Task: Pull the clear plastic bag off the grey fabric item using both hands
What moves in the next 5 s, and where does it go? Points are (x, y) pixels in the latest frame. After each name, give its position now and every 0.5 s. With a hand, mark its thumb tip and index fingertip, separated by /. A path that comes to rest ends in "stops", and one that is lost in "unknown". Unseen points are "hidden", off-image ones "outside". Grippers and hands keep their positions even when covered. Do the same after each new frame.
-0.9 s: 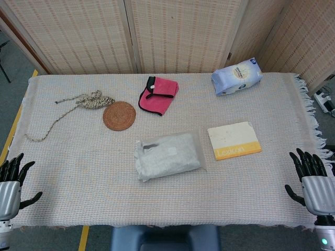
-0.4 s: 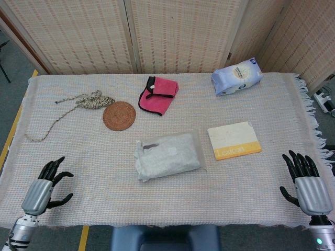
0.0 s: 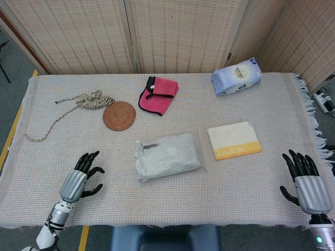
left robot hand: (102, 185)/(104, 172) (124, 180)/(126, 173) (134, 177)/(136, 171) (139, 177)/(140, 172) (143, 177)/(145, 173) (144, 177)/(146, 174) (141, 179)/(143, 176) (142, 181)/(143, 178) (140, 179)/(142, 176) (138, 176)/(140, 174) (138, 175)/(139, 173)
right robot hand: (281, 187)/(283, 154) (280, 187)/(281, 154) (281, 186)/(282, 154) (282, 186)/(285, 153) (283, 186)/(286, 153) (284, 186)/(286, 153) (269, 182)/(269, 157) (240, 173)/(239, 166) (218, 169)/(218, 161) (208, 171)/(208, 160) (202, 169)/(202, 157)

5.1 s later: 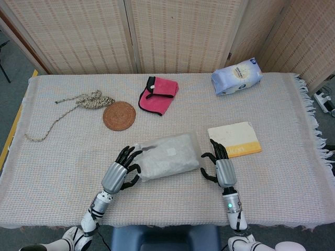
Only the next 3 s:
clear plastic bag: (170, 156) (169, 155) (172, 155) (186, 154) (215, 151) (223, 155) (222, 155)
grey fabric garment: (167, 157) (166, 156) (166, 156) (161, 161) (141, 172) stops
left robot hand: (138, 175)/(139, 173) (136, 174)/(138, 171) (135, 173)/(137, 170) (126, 171)/(127, 168) (100, 166)/(102, 163) (104, 178)/(101, 145) (67, 189)/(64, 156)
right robot hand: (202, 168)/(202, 156) (203, 165)/(204, 162) (206, 162)/(207, 160) (222, 158)/(223, 155) (252, 149)/(254, 146) (261, 158)/(272, 129) (289, 180)/(299, 147)

